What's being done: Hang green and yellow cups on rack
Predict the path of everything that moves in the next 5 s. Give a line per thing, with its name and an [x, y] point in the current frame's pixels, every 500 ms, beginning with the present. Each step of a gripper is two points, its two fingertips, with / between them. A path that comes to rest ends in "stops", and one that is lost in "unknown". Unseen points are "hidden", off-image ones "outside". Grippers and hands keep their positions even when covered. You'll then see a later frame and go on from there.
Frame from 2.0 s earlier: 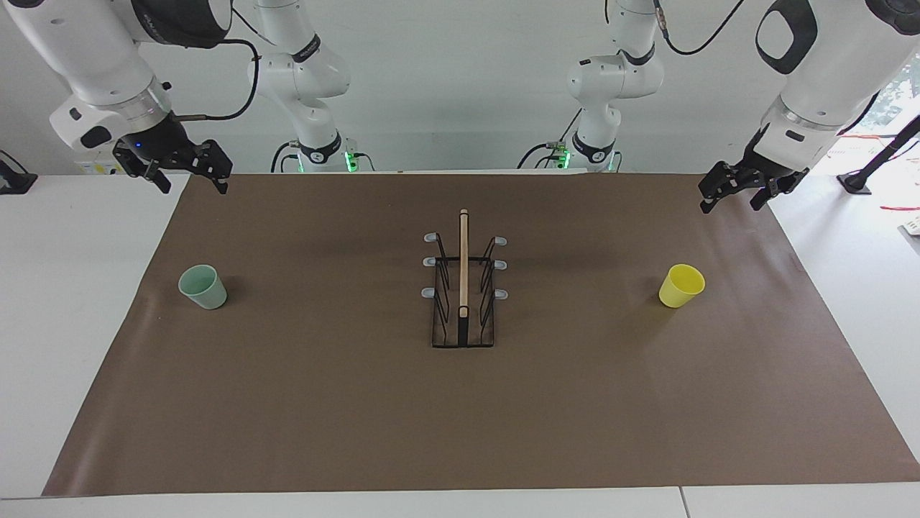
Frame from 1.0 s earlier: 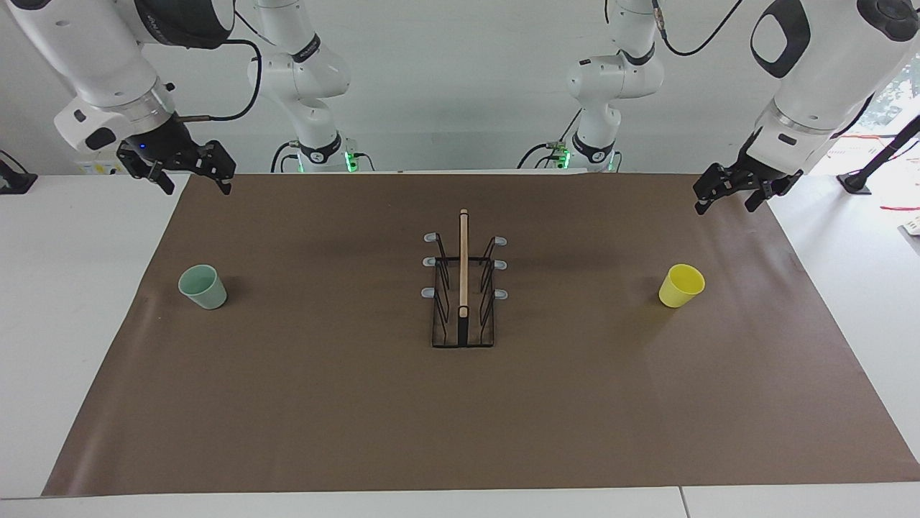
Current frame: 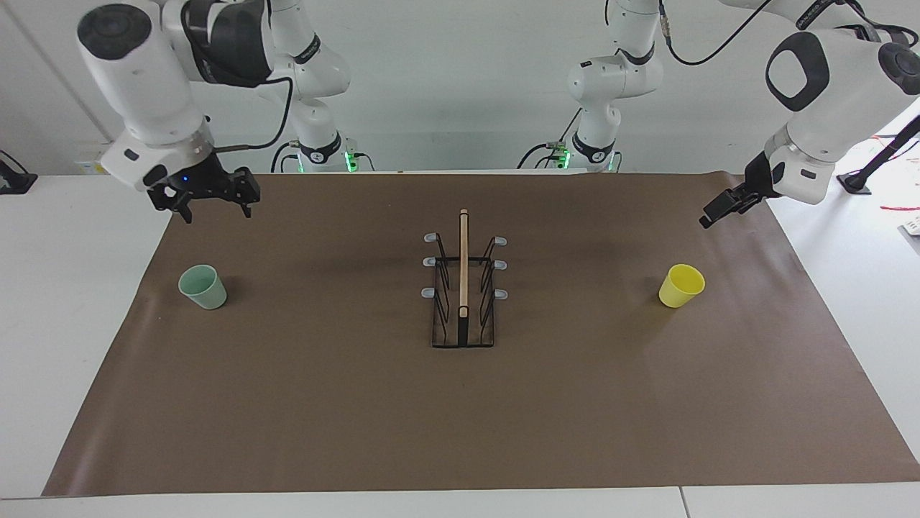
yellow cup: [681, 285] [681, 285] [681, 285] [681, 285] [681, 285] [680, 285] [679, 288] [680, 290] [679, 282] [633, 270] [583, 261]
robot's left gripper: [707, 224]/[739, 210] [710, 241]/[715, 215] [725, 288]/[713, 254] [733, 306]/[712, 273] [712, 311]/[686, 280] [700, 307]/[676, 276] [685, 314]/[662, 283] [687, 319]/[668, 296] [701, 309]/[684, 284] [646, 296]/[643, 272] [587, 283]/[593, 259]
robot's right gripper: [191, 218]/[246, 213] [215, 262]/[257, 237] [252, 283]/[274, 251] [263, 303]/[272, 270] [259, 308]/[266, 275] [253, 316]/[255, 282] [227, 318]/[231, 284] [221, 317]/[224, 283] [209, 314]/[214, 279] [202, 309]/[207, 275] [192, 305]/[198, 281]

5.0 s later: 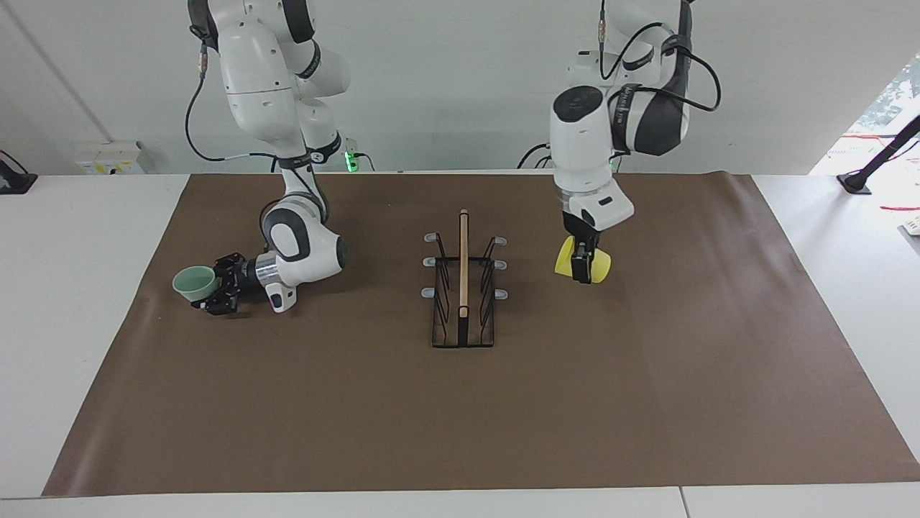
green cup: [197, 286] [195, 280] [188, 262] [215, 245] [241, 248] [265, 239] [290, 225] [316, 219] [363, 216] [402, 217] [417, 224]
yellow cup: [582, 260] [546, 239] [528, 232] [512, 235] [503, 247] [496, 252] stops
robot's left gripper: [587, 283]/[592, 259] [545, 259]/[558, 238] [528, 251]/[543, 232] [512, 254]/[529, 236] [498, 248]/[516, 229] [495, 241]/[518, 217] [548, 248]/[581, 224] [613, 262]/[651, 247] [673, 246]/[712, 236] [707, 202]/[751, 196] [700, 198]/[745, 194]
robot's right gripper: [192, 305]/[198, 281] [190, 303]/[197, 280] [177, 283]/[196, 263] [207, 257]/[234, 240] [240, 258]/[269, 242] [259, 250]/[287, 232] [284, 238]/[308, 215] [322, 233]/[335, 202] [396, 238]/[403, 204] [423, 232]/[435, 202] [421, 244]/[435, 216]

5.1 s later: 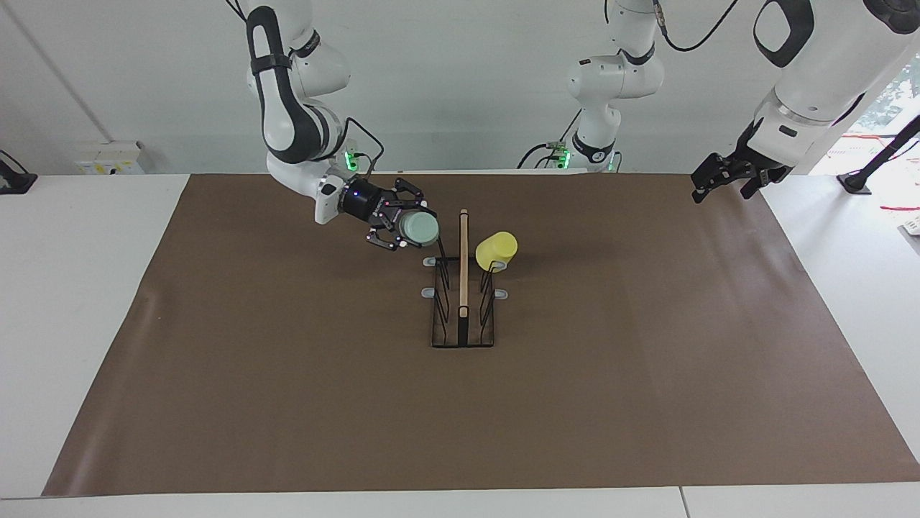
green cup: [418, 227] [428, 229] [437, 238] [436, 245] stops
robot's right gripper: [423, 246]/[437, 218] [431, 247]/[445, 220] [442, 257]/[455, 232] [438, 263]/[453, 231] [418, 263]/[436, 225] [367, 259]/[382, 221] [304, 265]/[321, 226] [249, 271]/[278, 234] [219, 234]/[263, 210] [199, 187]/[251, 177] [183, 183]/[236, 180]

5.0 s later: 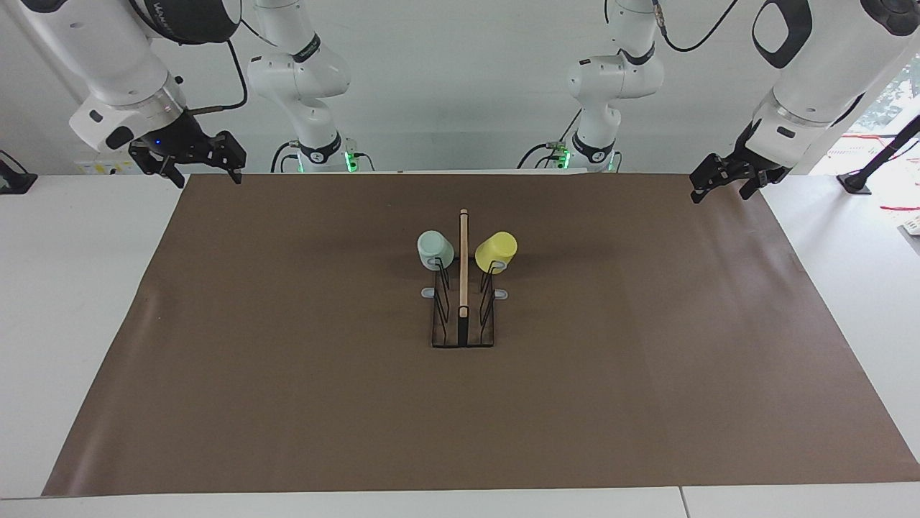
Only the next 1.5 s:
robot's right gripper: [183, 183]/[236, 180] [170, 189]/[223, 187] [154, 186]/[206, 186] [155, 189]/[208, 191]

